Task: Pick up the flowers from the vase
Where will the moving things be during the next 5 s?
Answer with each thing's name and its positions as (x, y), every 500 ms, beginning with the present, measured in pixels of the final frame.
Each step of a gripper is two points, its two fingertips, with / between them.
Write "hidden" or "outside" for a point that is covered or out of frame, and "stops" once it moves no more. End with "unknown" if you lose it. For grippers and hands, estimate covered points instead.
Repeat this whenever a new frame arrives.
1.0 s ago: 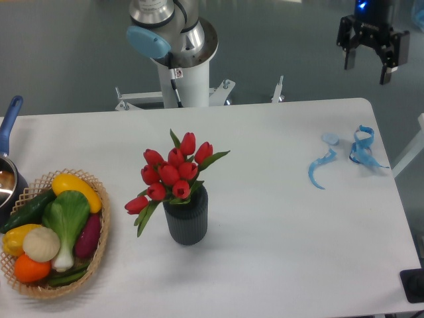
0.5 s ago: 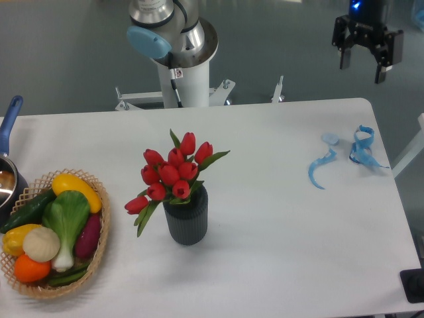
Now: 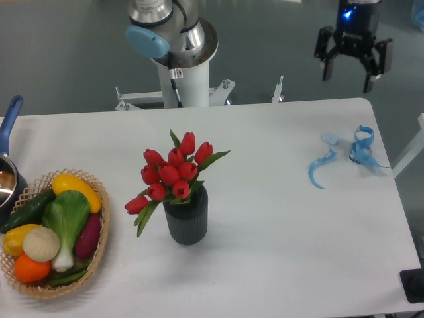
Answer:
red tulip bouquet: (175, 178) (175, 178) (175, 178) (175, 178) (175, 178) (174, 179) (174, 179) (175, 178) (176, 177) (179, 173) (196, 150)
gripper: (367, 88)/(329, 78) (323, 128)/(283, 115) (280, 175)/(245, 157) (240, 185)/(207, 162) (207, 187)/(179, 162) (193, 192)/(168, 165) (196, 203)/(170, 175) (190, 202)/(174, 185) (192, 198)/(182, 188) (191, 189)/(179, 179) (181, 161)/(167, 150)

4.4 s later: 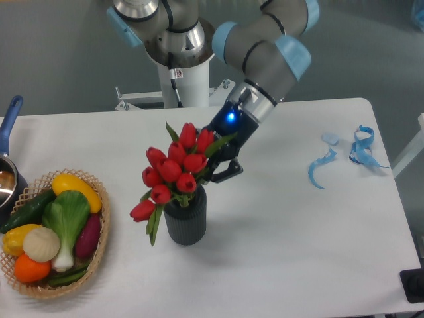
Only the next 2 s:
red tulip bouquet: (178, 176) (194, 153) (210, 130) (237, 114) (301, 122)
gripper: (192, 192)/(180, 182) (181, 164)/(167, 152) (183, 145)/(167, 133) (252, 138)/(233, 129) (315, 144)/(295, 137)

